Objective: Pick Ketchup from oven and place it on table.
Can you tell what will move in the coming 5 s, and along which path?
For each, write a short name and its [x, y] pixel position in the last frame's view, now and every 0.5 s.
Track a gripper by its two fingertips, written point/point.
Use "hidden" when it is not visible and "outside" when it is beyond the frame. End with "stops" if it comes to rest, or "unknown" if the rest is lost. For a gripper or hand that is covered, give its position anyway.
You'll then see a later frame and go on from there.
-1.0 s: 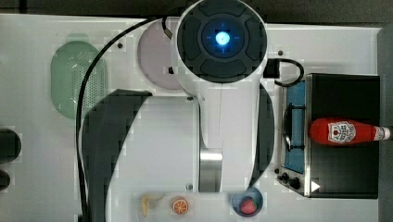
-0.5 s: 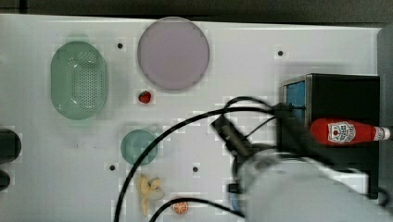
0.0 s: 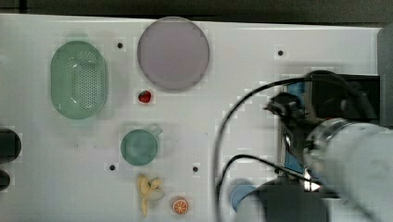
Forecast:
red ketchup bottle: hidden [346, 132] [346, 132] [345, 135] [344, 133] [347, 128] [351, 124] hidden hidden hidden [219, 106]
gripper: [297, 150]/[278, 110] [348, 158]/[341, 120] [365, 158]/[364, 123] [343, 154]/[343, 123] [338, 147]/[339, 121] [344, 143]/[343, 120] [348, 133]/[343, 106] [280, 97]/[265, 70] [215, 107]/[197, 88] [218, 130]/[204, 114] [217, 134]/[205, 119]

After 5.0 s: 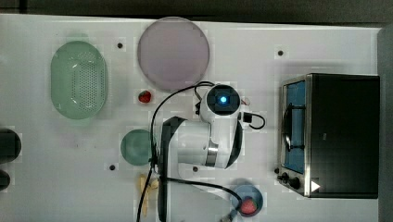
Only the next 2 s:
red ketchup bottle: [220, 105] [215, 115] [217, 117] hidden [217, 117]
gripper: [218, 133]/[206, 118] [214, 137]/[197, 119] [215, 105]/[194, 80] [238, 85]/[209, 48] [239, 104]/[206, 67]

